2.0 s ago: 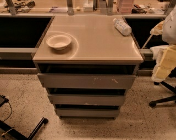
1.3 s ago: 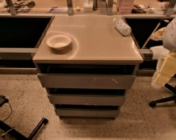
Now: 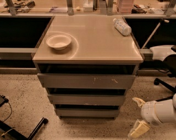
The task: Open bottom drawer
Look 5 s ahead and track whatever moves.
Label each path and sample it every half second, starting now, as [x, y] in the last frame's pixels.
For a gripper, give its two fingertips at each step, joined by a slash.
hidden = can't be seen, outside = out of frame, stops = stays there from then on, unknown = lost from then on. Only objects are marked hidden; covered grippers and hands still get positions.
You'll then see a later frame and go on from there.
robot gripper with yellow fingers: [133, 99]/[130, 136] [126, 101]/[124, 138] [106, 114]/[106, 139] [93, 124]/[95, 139] [91, 125]/[93, 139] [97, 119]/[94, 138] [103, 112]/[95, 136] [102, 113]/[94, 136] [101, 113]/[93, 135] [100, 112]/[92, 132] [100, 109]/[92, 129]

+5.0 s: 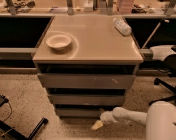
robot gripper with yellow fingers: [100, 109]/[92, 129] [100, 108]/[92, 127] [101, 106]/[92, 126] [100, 106]/[92, 125] [100, 108]/[91, 128] [99, 109]/[91, 130] [99, 109]/[91, 131] [97, 107]/[89, 127] [99, 107]/[89, 126] [99, 107]/[88, 126] [99, 107]/[87, 125]

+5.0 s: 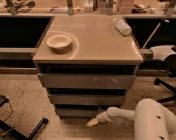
grey drawer: [87, 111] [87, 111] [87, 112] [87, 112] [87, 114] [87, 114] [87, 115] [87, 116] stops
robot gripper with yellow fingers: [99, 107]/[87, 125] [99, 107]/[88, 124] [98, 108]/[90, 120] [96, 110]/[91, 118] [93, 113]/[91, 119] [93, 113]/[91, 118] [93, 115]/[91, 119] [94, 120]/[93, 123] [95, 127]/[95, 129] outside outside

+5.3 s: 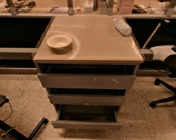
robot gripper with yellow fingers: outside outside [107, 137]/[98, 139] [105, 130]/[95, 139] [105, 125]/[95, 139] [105, 121]/[94, 139] [103, 114]/[90, 136] [100, 114]/[89, 137] [99, 115]/[88, 138] [100, 115]/[89, 135] [100, 116]/[89, 132]

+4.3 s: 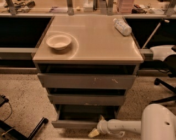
grey drawer: [87, 117] [87, 117] [87, 118] [87, 118] [87, 119] [86, 120] [86, 121] [86, 123] [86, 124] [86, 125] [86, 125]
robot gripper with yellow fingers: [101, 115]/[89, 136] [100, 116]/[89, 133] [98, 118]/[90, 130] [97, 121]/[91, 129] [96, 122]/[92, 130] [95, 125]/[92, 132] [95, 127]/[92, 135] [95, 130]/[92, 137] [95, 132]/[92, 139] [95, 135]/[93, 139] [95, 135]/[93, 139]

